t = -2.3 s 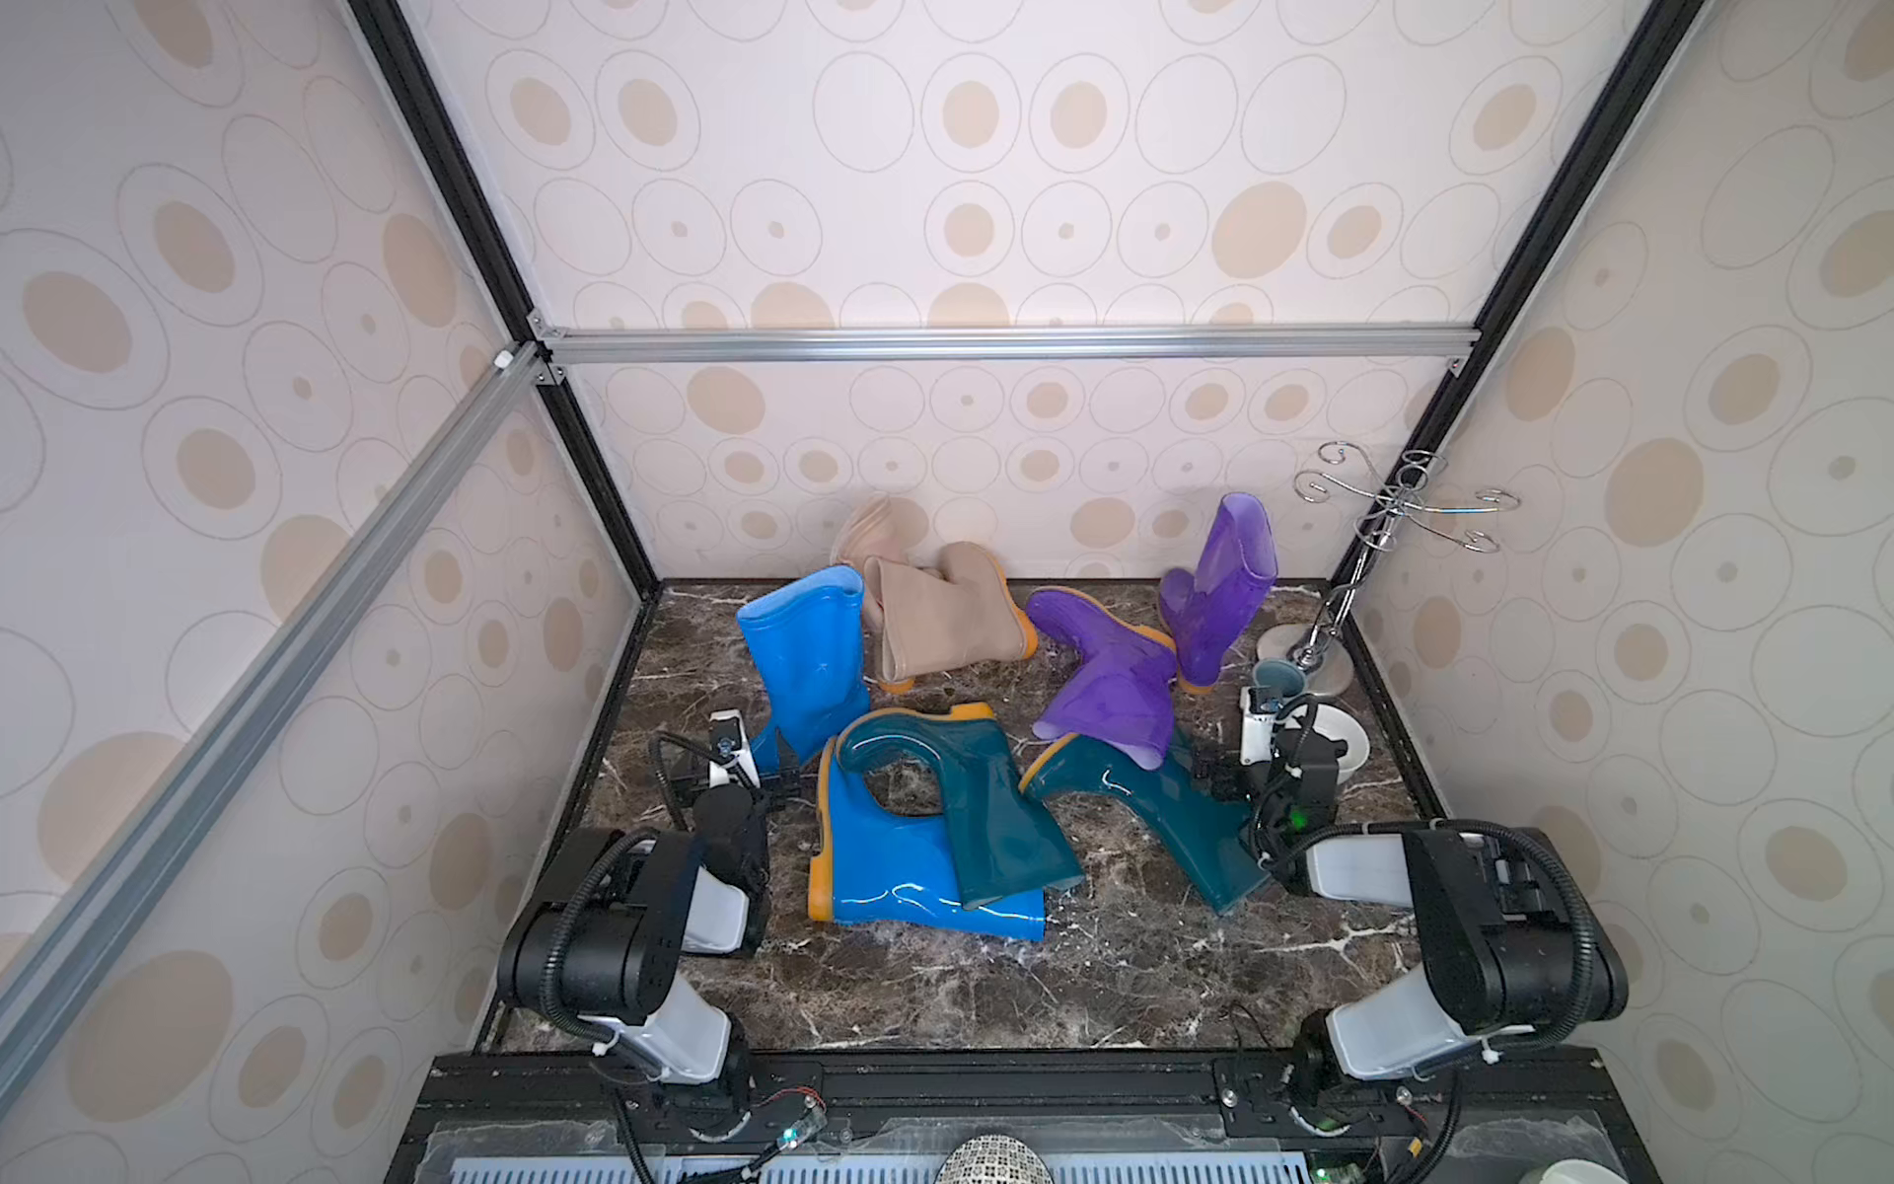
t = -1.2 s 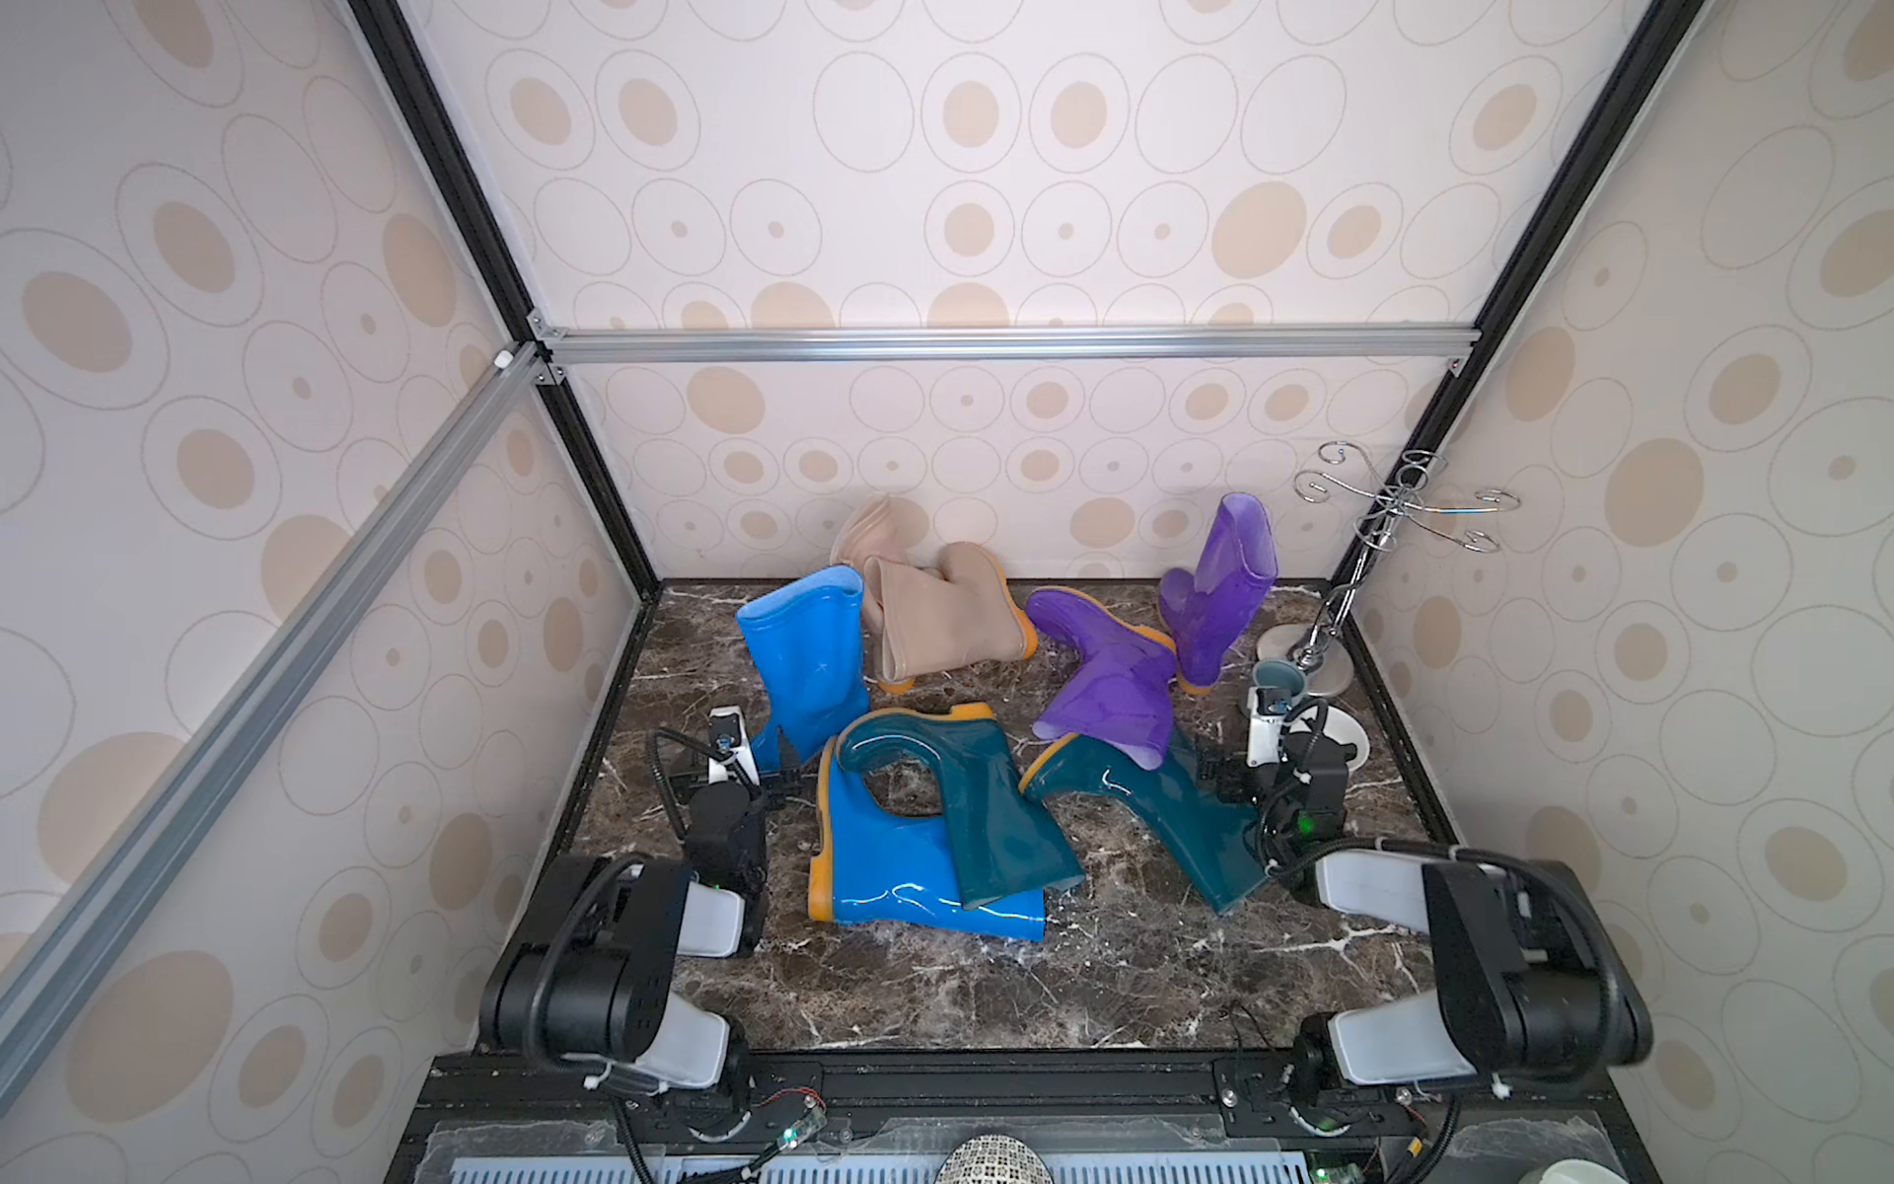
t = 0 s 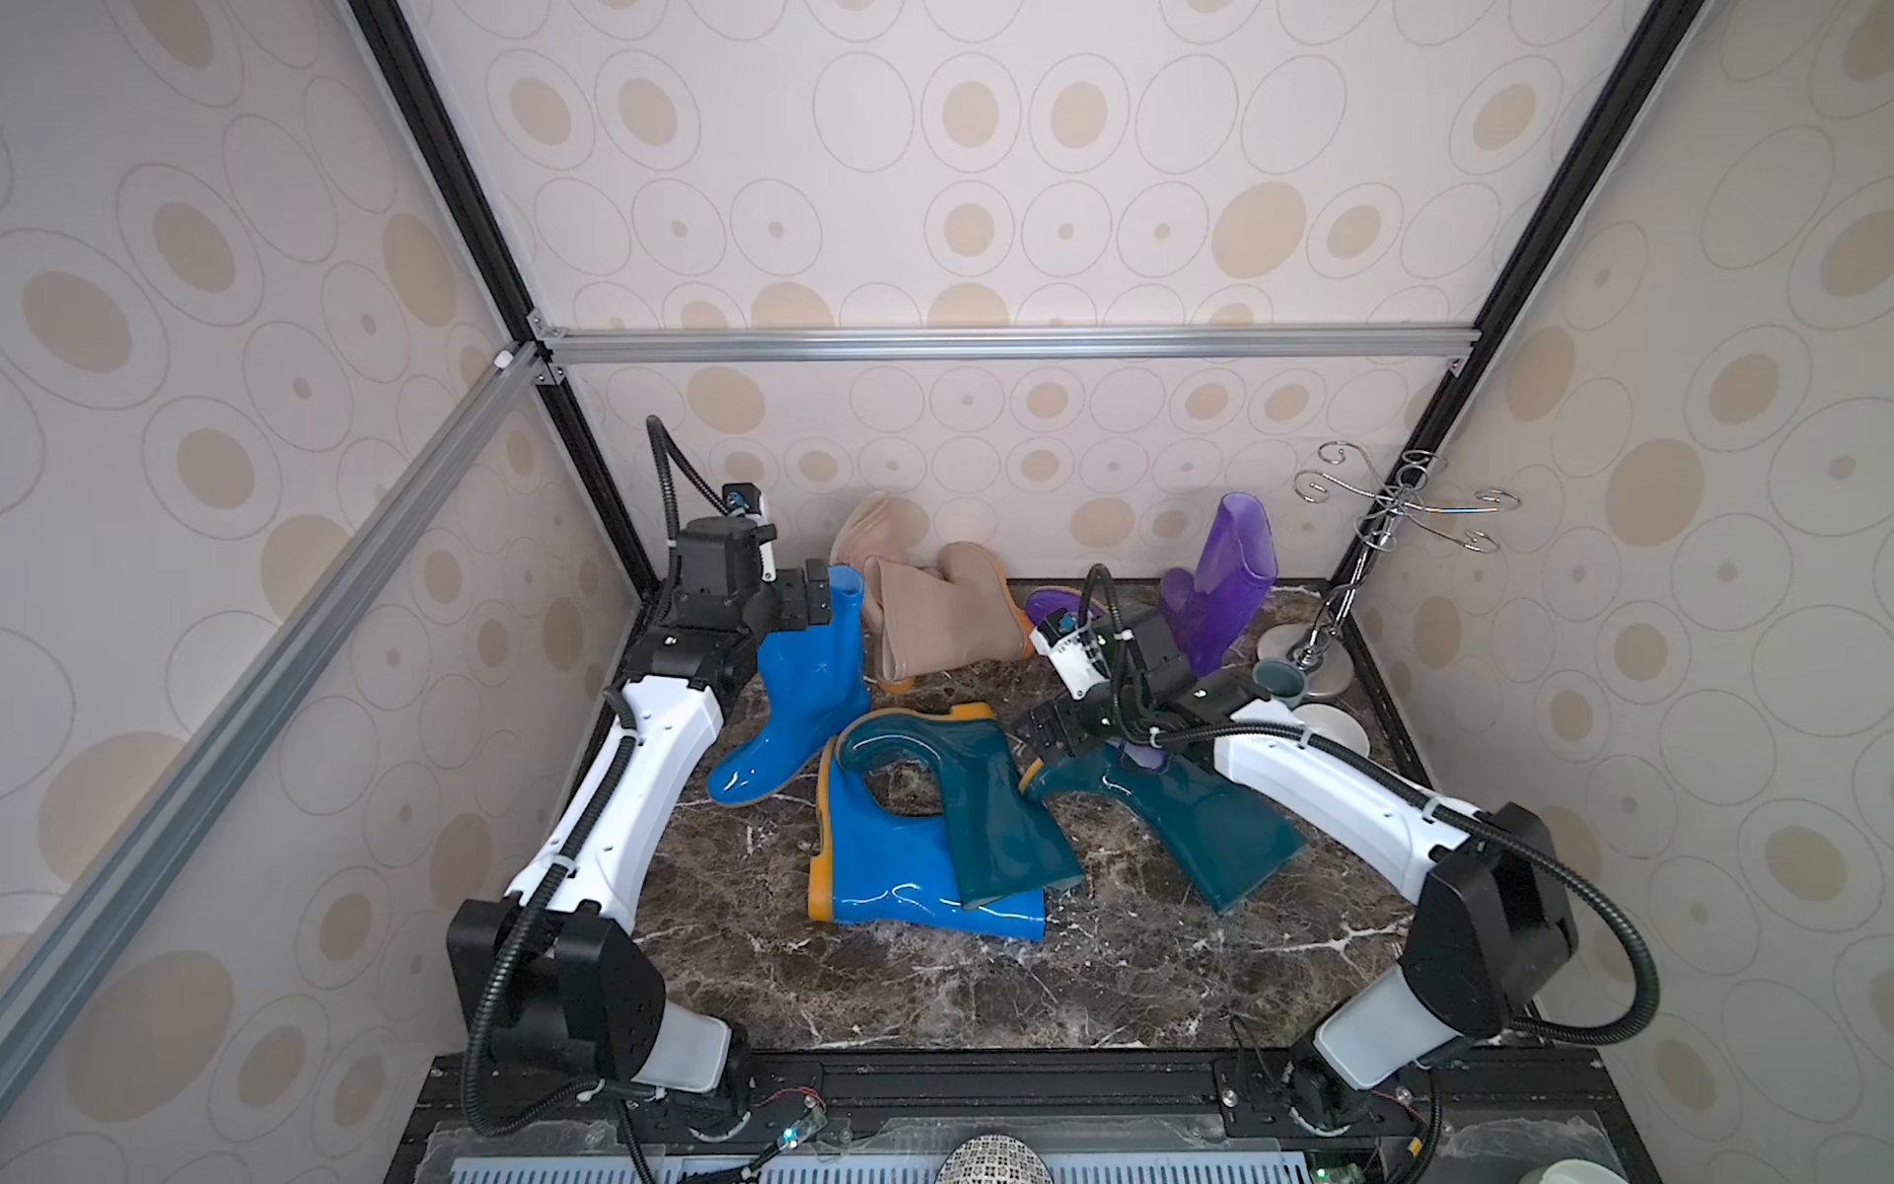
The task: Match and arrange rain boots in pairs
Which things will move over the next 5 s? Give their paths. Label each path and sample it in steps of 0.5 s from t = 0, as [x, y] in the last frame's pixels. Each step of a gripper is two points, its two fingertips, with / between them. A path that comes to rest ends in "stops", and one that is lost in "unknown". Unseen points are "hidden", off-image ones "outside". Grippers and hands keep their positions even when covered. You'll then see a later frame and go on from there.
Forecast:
blue rain boot: [799, 678] [799, 682] [799, 684] [799, 684] [799, 684] [799, 684] [799, 684] [799, 684] [797, 684] [780, 702] [752, 733]
left gripper: [826, 565]/[829, 619] [826, 548]/[848, 597] [830, 550]/[857, 594] [837, 564]/[858, 602] [844, 578]/[860, 610] [836, 587]/[851, 615] [818, 593]/[833, 620] [800, 572]/[824, 606] [787, 572]/[817, 610] [782, 584]/[808, 621] [754, 616]/[769, 642]
right gripper: [1009, 728]/[1030, 755] [999, 730]/[1019, 761] [995, 739]/[1016, 771] [996, 752]/[1018, 783] [997, 764]/[1020, 794] [996, 770]/[1019, 799] [993, 770]/[1016, 799] [927, 706]/[948, 735] [837, 648]/[857, 672] [793, 645]/[820, 668] [766, 660]/[798, 686]

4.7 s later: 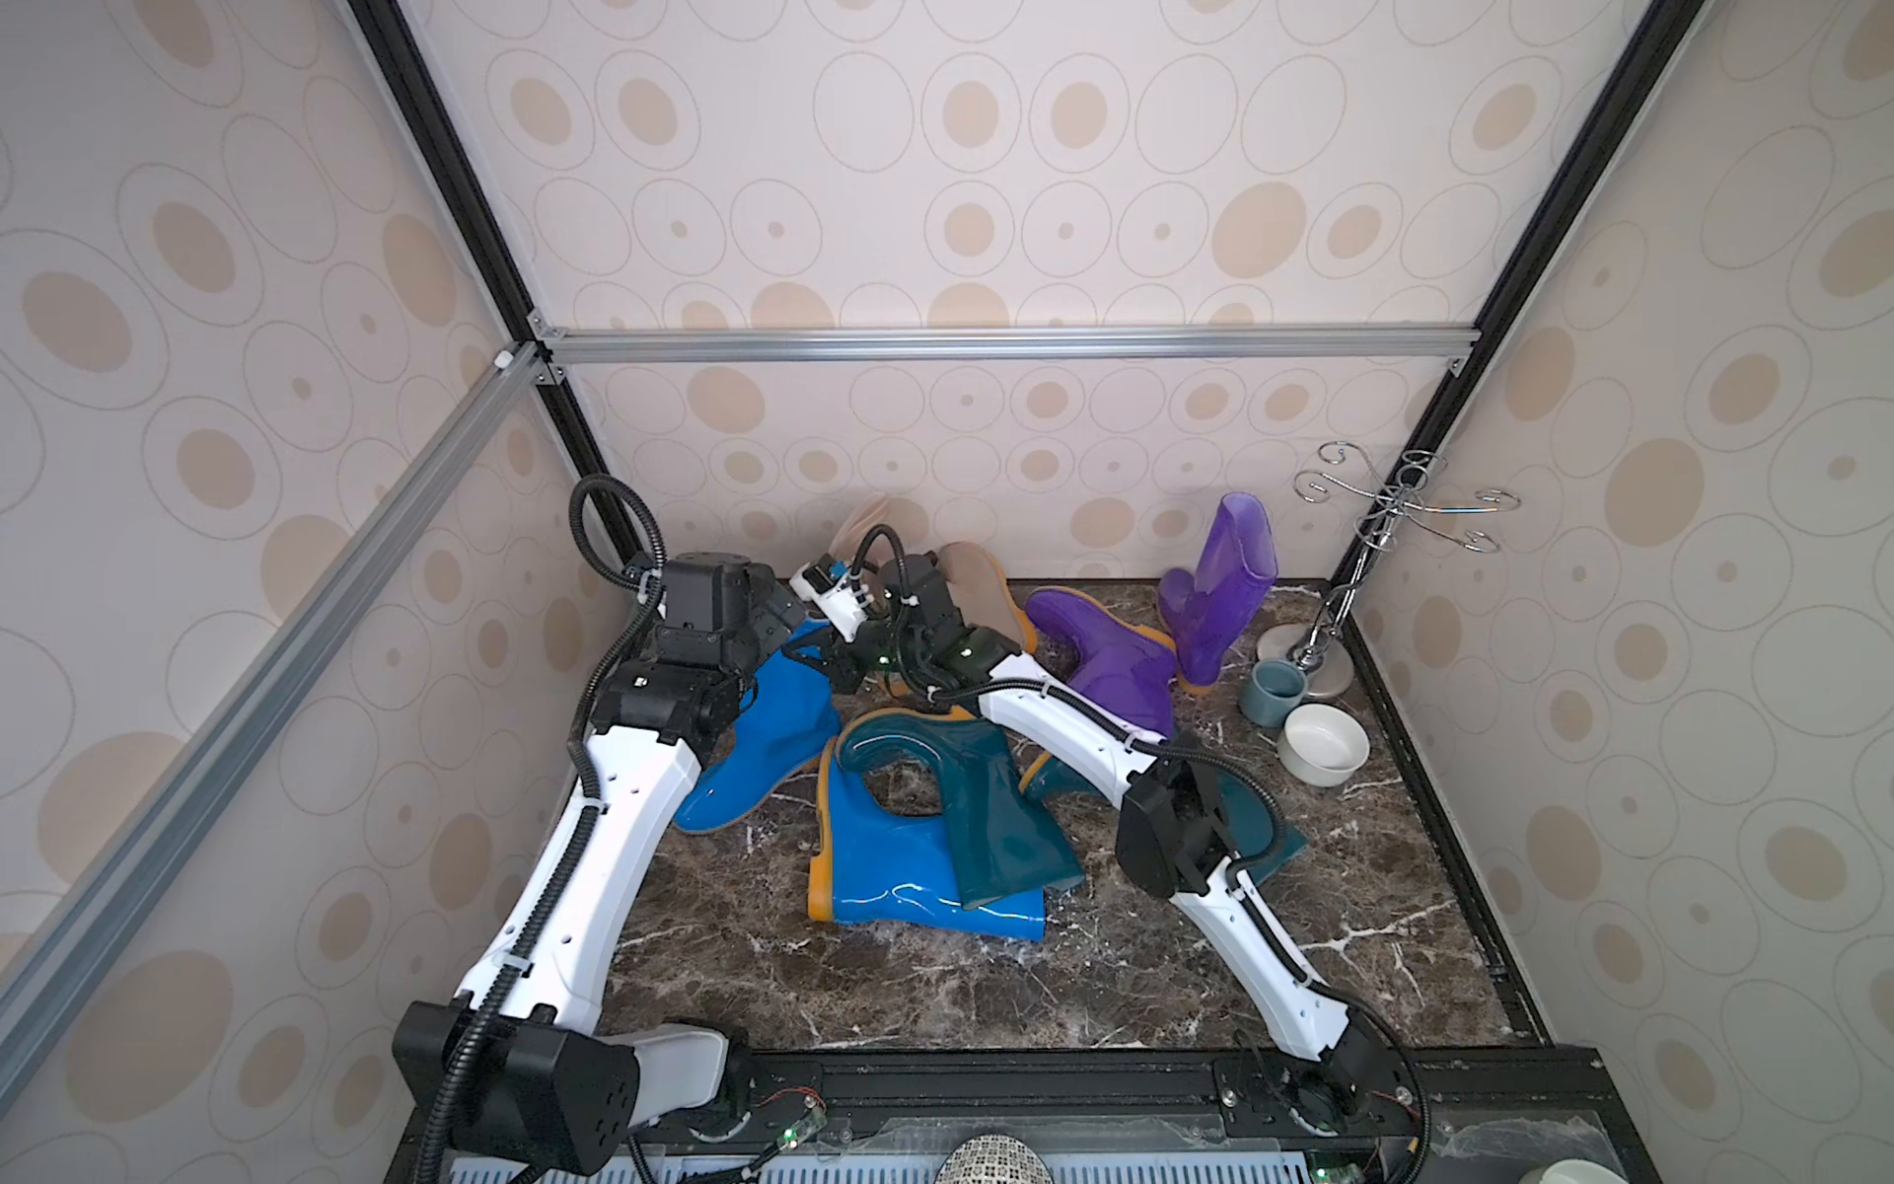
blue rain boot: [772, 710] [744, 737] [738, 715] [746, 686] [754, 656] [755, 654] [761, 649] [769, 642] [774, 638] [786, 627] [809, 616]
left gripper: [781, 586]/[805, 622] [743, 622]/[754, 647] [726, 604]/[735, 634] [737, 581]/[746, 612] [748, 558]/[757, 590] [759, 562]/[769, 591] [776, 553]/[790, 578] [797, 531]/[810, 554] [815, 525]/[825, 549] [816, 539]/[822, 563] [826, 544]/[824, 572]
right gripper: [784, 648]/[814, 672] [760, 661]/[792, 688] [759, 649]/[788, 679] [771, 631]/[792, 669] [784, 614]/[796, 658] [770, 617]/[790, 661] [778, 628]/[805, 666] [793, 657]/[822, 687] [803, 681]/[833, 707] [850, 674]/[877, 703] [867, 660]/[892, 694]

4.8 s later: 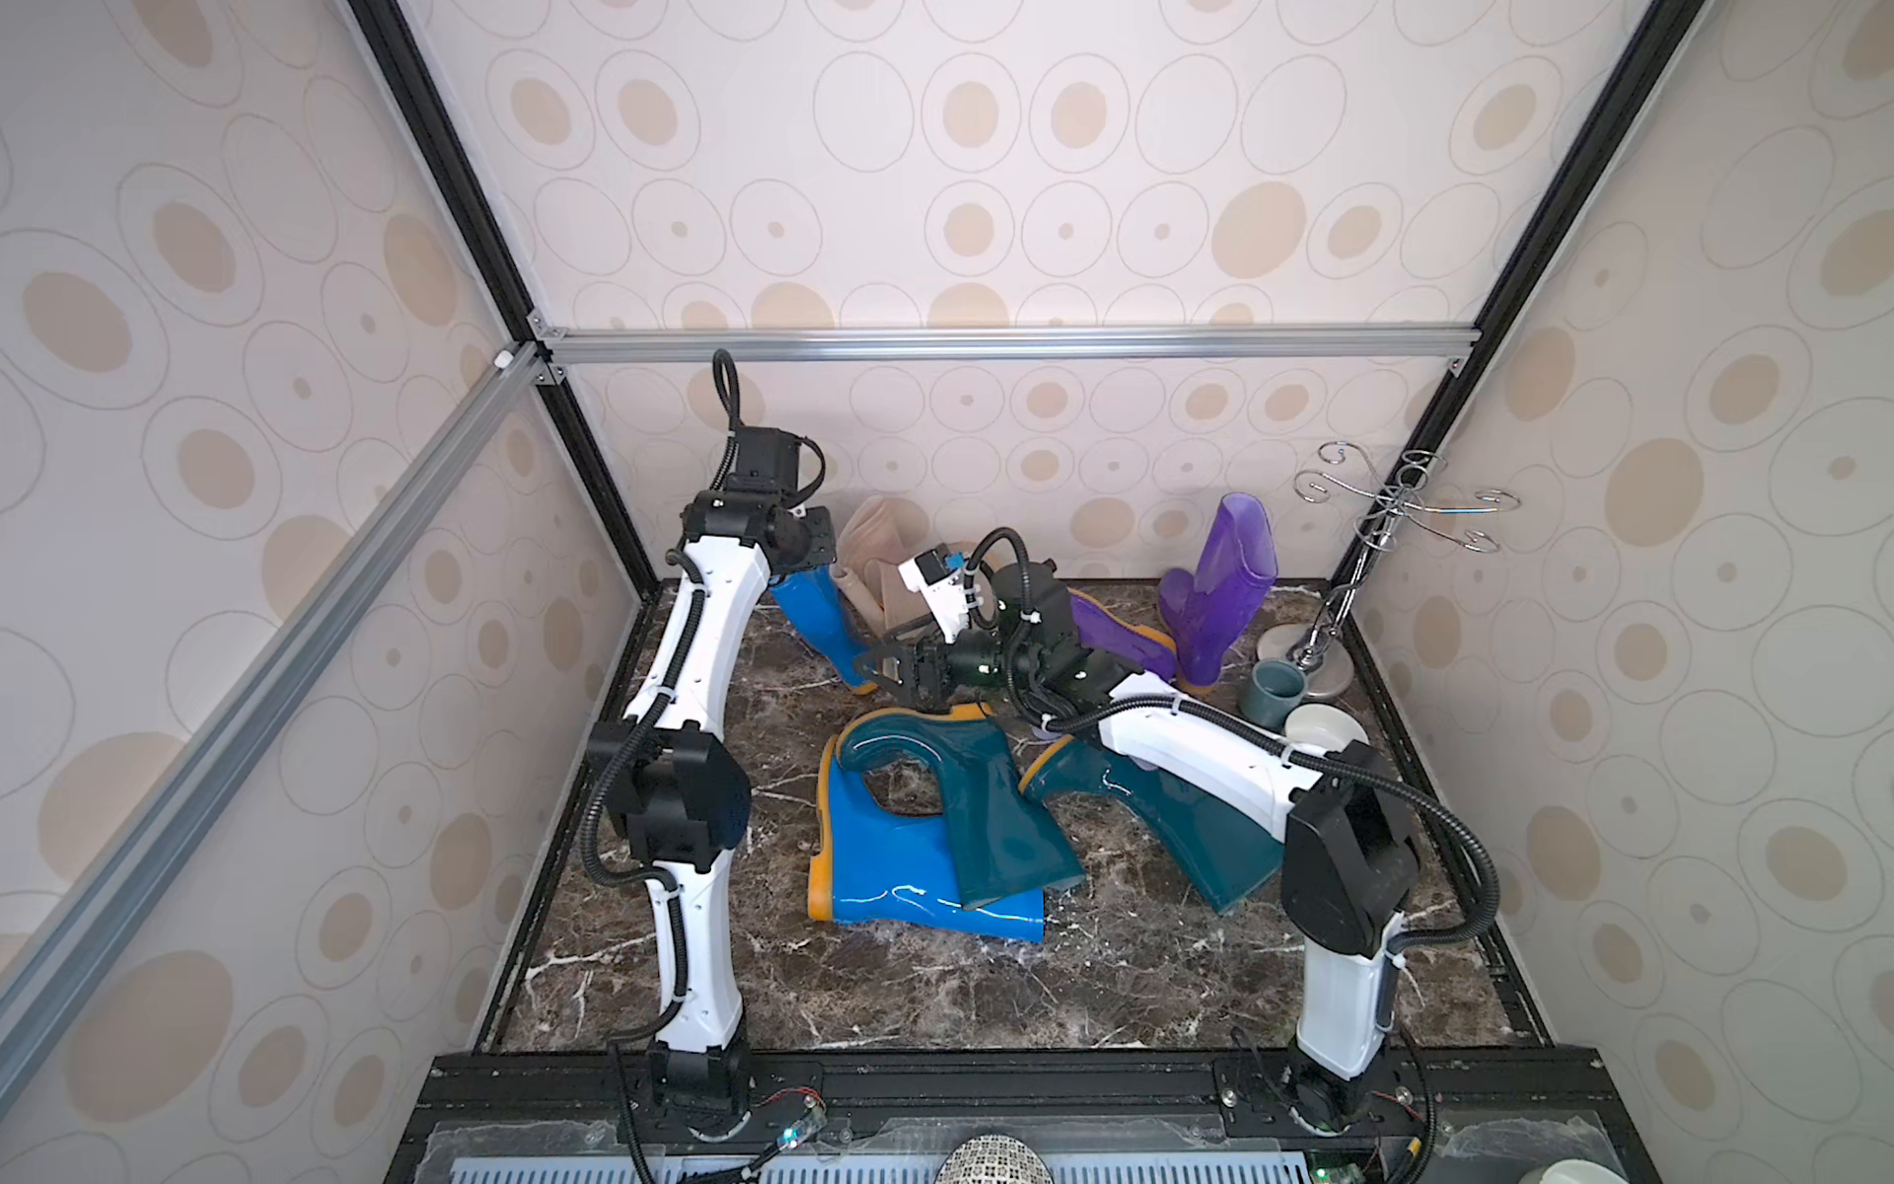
blue rain boot: [903, 850] [903, 850] [903, 850] [903, 850] [903, 851] [906, 855] [881, 854] [859, 846] [848, 813] [837, 779] [843, 780]
left gripper: [820, 539]/[820, 565] [838, 554]/[832, 586] [828, 578]/[824, 621] [819, 602]/[815, 656] [838, 736]/[835, 794] [885, 761]/[882, 814] [852, 766]/[849, 814] [821, 763]/[818, 809] [799, 731]/[796, 781] [777, 699]/[774, 754] [773, 709]/[773, 768]
right gripper: [858, 660]/[885, 693] [885, 660]/[906, 696] [890, 704]/[914, 737] [896, 749]/[922, 779] [881, 778]/[921, 820] [953, 761]/[983, 790] [948, 764]/[976, 794] [944, 765]/[971, 794] [947, 755]/[972, 780] [950, 745]/[973, 766] [909, 752]/[934, 767]

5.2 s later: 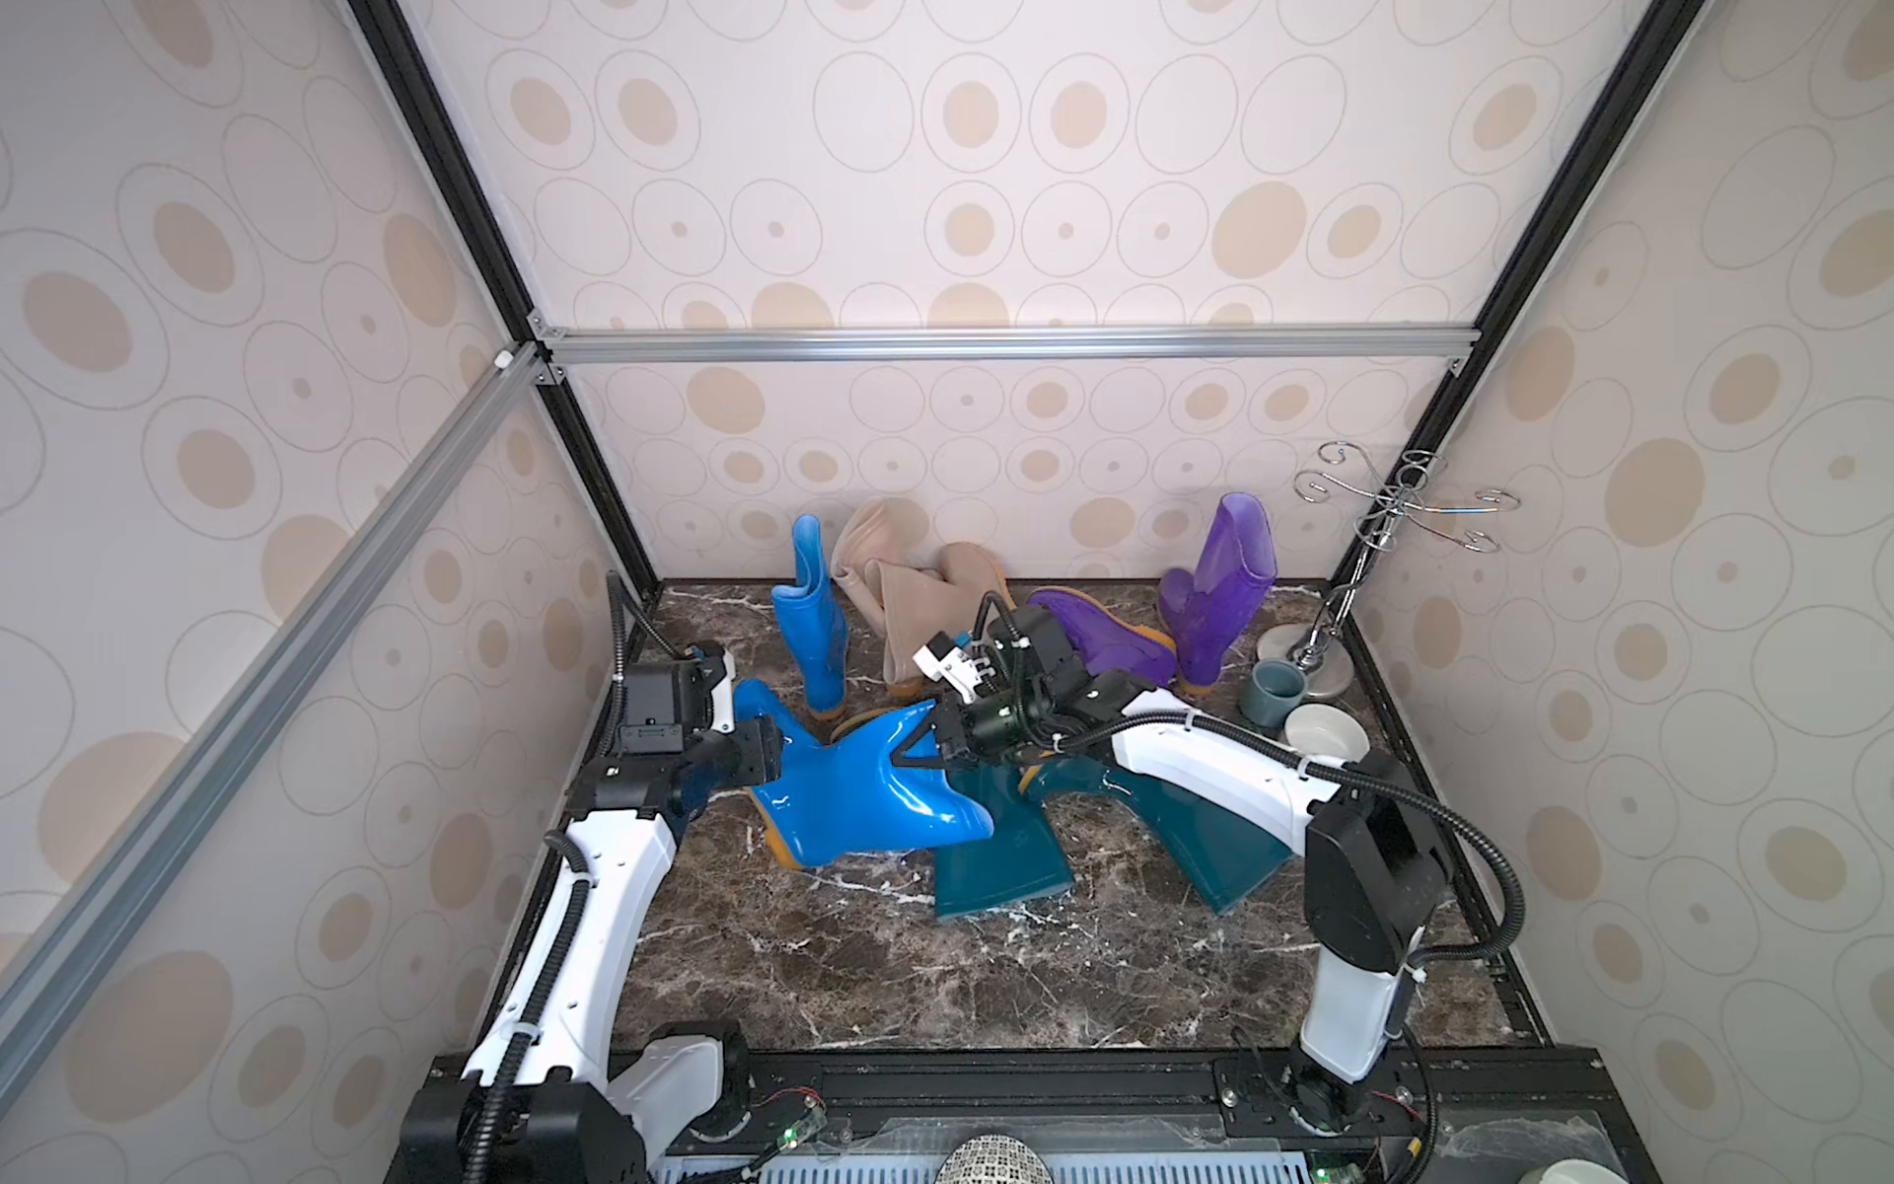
blue rain boot: [849, 784] [835, 770] [823, 750] [821, 738] [819, 729] [801, 719] [780, 704] [753, 680] [746, 647] [758, 631] [757, 632]
left gripper: [775, 722]/[775, 781] [793, 775]/[796, 820] [833, 802]/[829, 844] [861, 818]/[851, 857] [873, 815]/[861, 850] [843, 763]/[846, 792] [811, 713]/[823, 741] [776, 669]/[788, 700] [766, 628]/[777, 663] [777, 615]/[784, 652] [796, 617]/[792, 662]
right gripper: [891, 752]/[917, 767] [861, 740]/[885, 752] [835, 720]/[863, 732] [831, 704]/[858, 718] [835, 691]/[859, 710] [820, 681]/[847, 706] [833, 670]/[863, 696] [887, 656]/[919, 676] [929, 641]/[958, 657] [943, 640]/[972, 658] [978, 654]/[1003, 680]

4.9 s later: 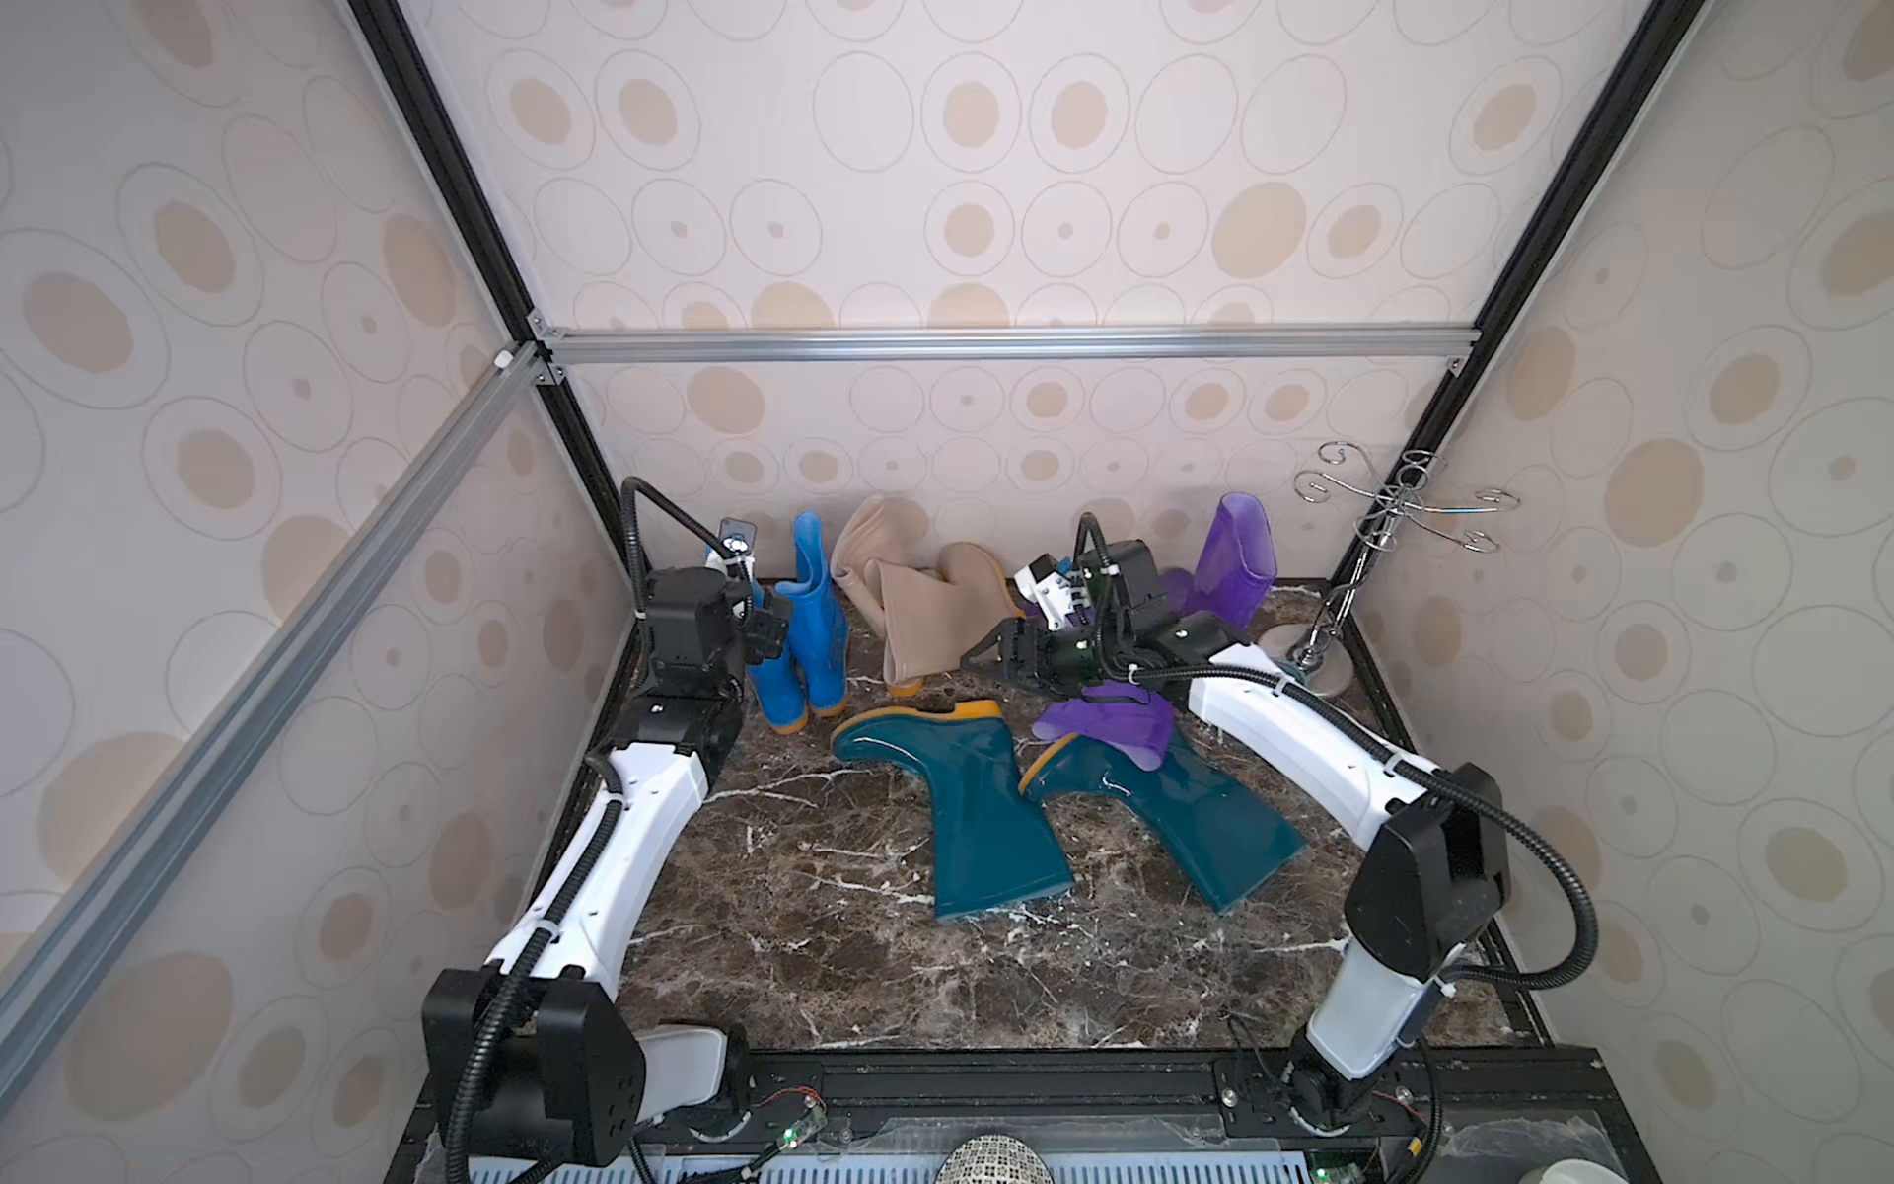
beige rain boot: [956, 616] [956, 616] [958, 616] [960, 616] [962, 616] [977, 613] [991, 606] [998, 602] [1001, 594] [1006, 574] [1018, 545]
left gripper: [784, 613]/[781, 657] [843, 636]/[838, 681] [874, 650]/[877, 684] [905, 664]/[916, 687] [935, 678]/[956, 690] [955, 647]/[977, 657] [985, 611]/[1006, 615] [999, 592]/[1020, 597] [1008, 572]/[1022, 586] [1033, 503]/[1015, 556] [935, 565]/[923, 622]
right gripper: [962, 657]/[991, 675] [1045, 642]/[1051, 699] [1046, 663]/[1057, 711] [1047, 684]/[1062, 724] [1048, 704]/[1068, 737] [1052, 697]/[1073, 730] [1042, 698]/[1062, 726] [1029, 667]/[1050, 694] [1018, 624]/[1038, 654] [1015, 574]/[1033, 622] [1039, 536]/[1060, 574]

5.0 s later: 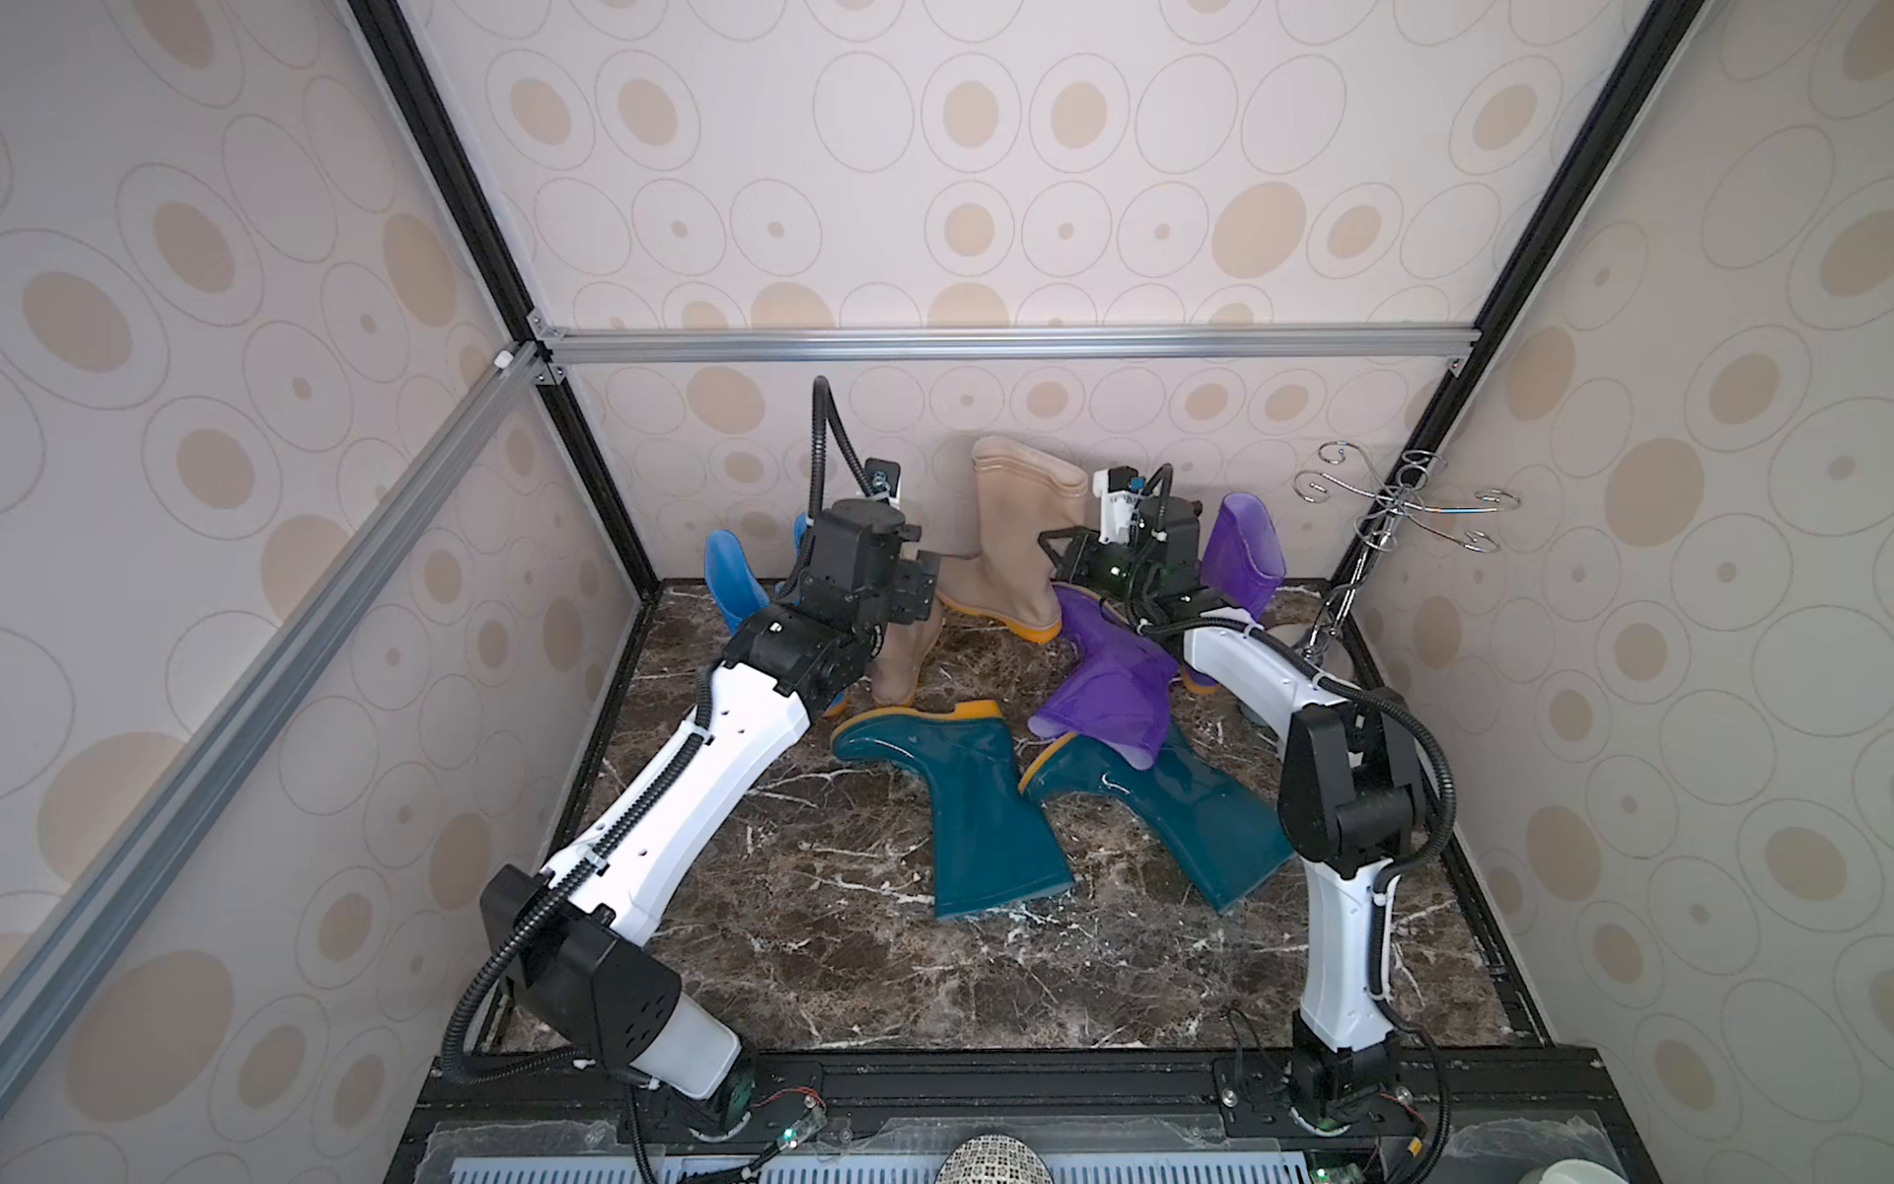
beige rain boot: [1018, 545] [1021, 534] [1044, 513] [1044, 541] [1056, 539] [1054, 541] [1054, 542] [1037, 539] [1020, 553] [1004, 572] [991, 586]
left gripper: [935, 565]/[923, 622] [927, 576]/[918, 630] [955, 529]/[945, 582] [946, 545]/[934, 593] [938, 550]/[928, 596] [936, 548]/[941, 585] [954, 536]/[965, 571] [966, 528]/[975, 564] [965, 530]/[973, 567] stops
right gripper: [1039, 536]/[1060, 574] [1042, 525]/[1068, 566] [1065, 507]/[1091, 552] [1067, 533]/[1088, 580] [1077, 533]/[1098, 577] [1077, 533]/[1098, 577] [1075, 530]/[1096, 575] [1060, 530]/[1081, 574] [1036, 548]/[1054, 593] [1009, 571]/[1026, 617] [988, 589]/[1003, 636]

